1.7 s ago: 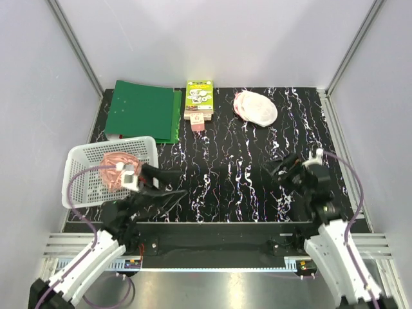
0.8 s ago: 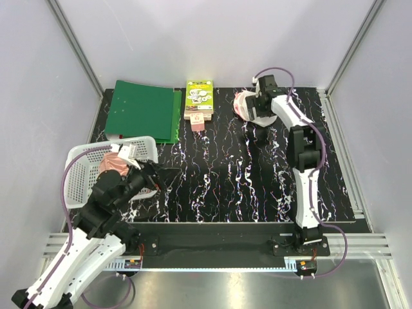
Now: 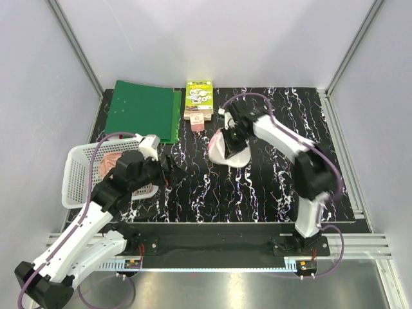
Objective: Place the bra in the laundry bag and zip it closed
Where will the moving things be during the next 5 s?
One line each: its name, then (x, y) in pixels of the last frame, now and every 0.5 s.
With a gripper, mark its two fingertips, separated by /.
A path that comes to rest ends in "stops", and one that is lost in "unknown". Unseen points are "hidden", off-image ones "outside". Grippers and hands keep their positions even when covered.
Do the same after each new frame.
white mesh laundry bag with pink trim: (229, 149) (233, 153) (236, 156) (239, 156) (239, 153) (238, 147) (240, 149) (241, 143) (243, 143) (242, 147) (227, 174)
robot's left gripper: (169, 171)/(187, 173) (176, 186)/(192, 186) (186, 194)/(196, 192) (197, 182)/(208, 179) (210, 187)/(221, 188) (219, 178)/(237, 182) (223, 175)/(239, 179) (223, 178)/(239, 184) (222, 159)/(242, 160) (222, 159)/(222, 159) (204, 195)/(204, 195)
robot's right gripper: (227, 157)/(227, 157) (229, 170)/(229, 170) (238, 163)/(238, 163) (241, 149)/(241, 149) (243, 144)/(243, 144) (244, 134)/(244, 134) (245, 137)/(245, 137) (247, 130)/(247, 130) (252, 126)/(252, 126) (253, 133)/(253, 133) (244, 150)/(246, 153)

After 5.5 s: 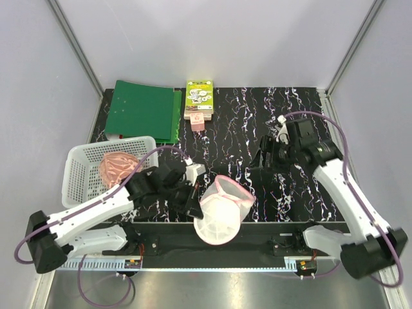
white mesh laundry bag with pink trim: (223, 209) (221, 200) (216, 196) (217, 195) (224, 197) (253, 194) stops
pink satin bra: (120, 171) (120, 171) (120, 171) (120, 171) (121, 171) (121, 173) (123, 168) (139, 153) (192, 142) (190, 164) (179, 181)
robot's left gripper: (203, 217)/(203, 217) (202, 207)/(202, 207) (173, 187)/(193, 194) (138, 174)/(158, 168) (126, 175)/(140, 163) (125, 169)/(141, 161) (122, 159)/(122, 159) (137, 127)/(137, 127) (186, 118)/(186, 118) (192, 168)/(192, 168) (179, 176)/(179, 176)
robot's right gripper: (250, 167)/(266, 171) (247, 187)/(263, 192) (247, 184)/(263, 189) (241, 176)/(251, 179) (263, 189)/(263, 189) (284, 176)/(299, 187) (280, 162)/(300, 174) (266, 158)/(286, 166) (265, 158)/(286, 166) (264, 162)/(284, 170) (244, 167)/(263, 171)

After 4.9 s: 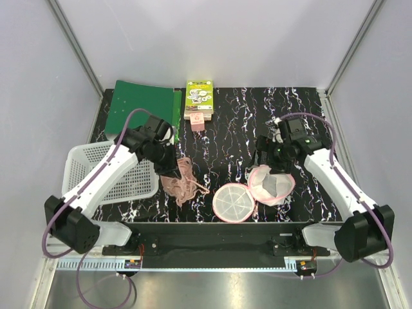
pink satin bra: (180, 181) (176, 183) (176, 184) (178, 185) (196, 187) (197, 188) (197, 187) (198, 188) (198, 188) (216, 177) (242, 161)
robot's left gripper: (180, 177)/(180, 177) (174, 173)/(174, 173) (174, 172)/(174, 172) (179, 173)/(179, 173) (202, 175)/(202, 175) (189, 171)/(204, 173) (183, 179)/(191, 179) (185, 185)/(189, 185) (187, 191)/(191, 190) (184, 187)/(190, 187) (184, 182)/(195, 181)
robot's right gripper: (249, 167)/(269, 172) (200, 162)/(213, 164) (185, 178)/(192, 179) (191, 182)/(191, 182) (209, 189)/(209, 189) (211, 190)/(214, 190) (213, 184)/(228, 182) (200, 173)/(216, 173) (196, 178)/(210, 181) (201, 179)/(202, 179) (237, 148)/(237, 148)

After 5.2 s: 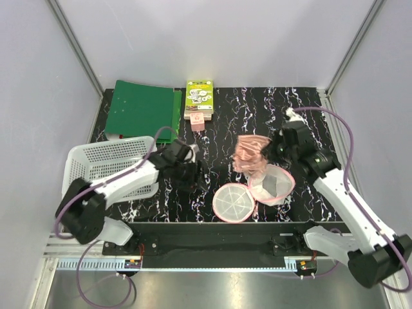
pink satin bra: (251, 156) (256, 181) (243, 192) (234, 197) (229, 186) (225, 169) (227, 161) (253, 155) (275, 162) (278, 172) (271, 182)
robot's left gripper: (196, 191)/(208, 190) (211, 165)/(225, 170) (219, 162)/(227, 173) (228, 187)/(229, 189) (224, 177)/(224, 177) (217, 160)/(217, 160) (217, 153)/(217, 153) (197, 158)/(209, 159) (207, 201)/(217, 203) (211, 206)/(213, 206) (209, 189)/(209, 189)
robot's right gripper: (264, 152)/(264, 152) (265, 175)/(265, 175) (240, 189)/(240, 189) (238, 187)/(238, 187) (229, 179)/(234, 181) (228, 170)/(232, 173) (228, 162)/(228, 162) (258, 160)/(258, 160) (288, 167)/(288, 167) (286, 171)/(286, 171) (277, 184)/(277, 184)

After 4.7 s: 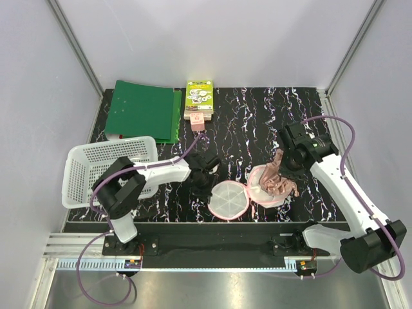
white mesh laundry bag with pink trim: (250, 192) (246, 187) (240, 184) (231, 181) (221, 179) (215, 178) (200, 180) (198, 181) stops
pink satin bra: (277, 177) (265, 185) (253, 190) (239, 191) (228, 188) (225, 184) (223, 184) (221, 183) (221, 179) (221, 178) (203, 162)
robot's left gripper: (209, 201)/(209, 201) (211, 181)/(211, 181) (229, 163)/(229, 163) (240, 160)/(240, 160) (228, 155)/(228, 155) (187, 159)/(195, 158) (174, 154)/(190, 154) (198, 170)/(214, 174) (202, 169)/(216, 175) (216, 178)/(217, 178) (194, 162)/(194, 162)
robot's right gripper: (284, 178)/(284, 178) (270, 186)/(270, 186) (260, 191)/(260, 191) (244, 191)/(244, 191) (230, 184)/(230, 184) (230, 187)/(230, 187) (230, 188)/(230, 188) (226, 184)/(226, 184) (225, 181)/(225, 181) (223, 182)/(224, 182) (230, 174)/(243, 180)

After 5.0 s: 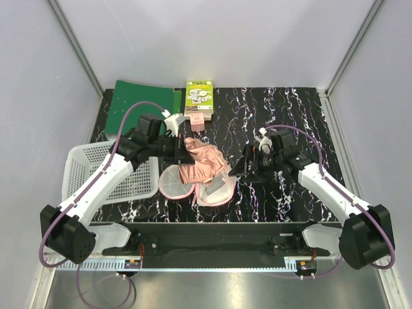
white mesh laundry bag with pink trim: (197, 183) (197, 183) (197, 183) (200, 183) (205, 182) (210, 181) (217, 184) (211, 185) (212, 185) (221, 184) (221, 184)
pink satin bra: (202, 162) (200, 166) (205, 174) (211, 177) (216, 178) (222, 179) (228, 181) (225, 185) (226, 184) (235, 182) (235, 182)
robot's left gripper: (194, 162)/(194, 162) (189, 165)/(189, 165) (197, 174)/(197, 174) (200, 181)/(200, 181) (204, 183)/(204, 183) (220, 177)/(220, 177) (230, 180)/(230, 180) (211, 181)/(229, 181) (181, 177)/(200, 176) (170, 187)/(190, 187) (181, 188)/(187, 188)
robot's right gripper: (230, 174)/(243, 180) (235, 185)/(241, 188) (232, 187)/(232, 187) (231, 186)/(231, 186) (226, 177)/(226, 177) (221, 173)/(221, 173) (233, 179)/(233, 179) (241, 182)/(241, 182) (248, 180)/(248, 180) (256, 175)/(266, 179) (238, 169)/(256, 169)

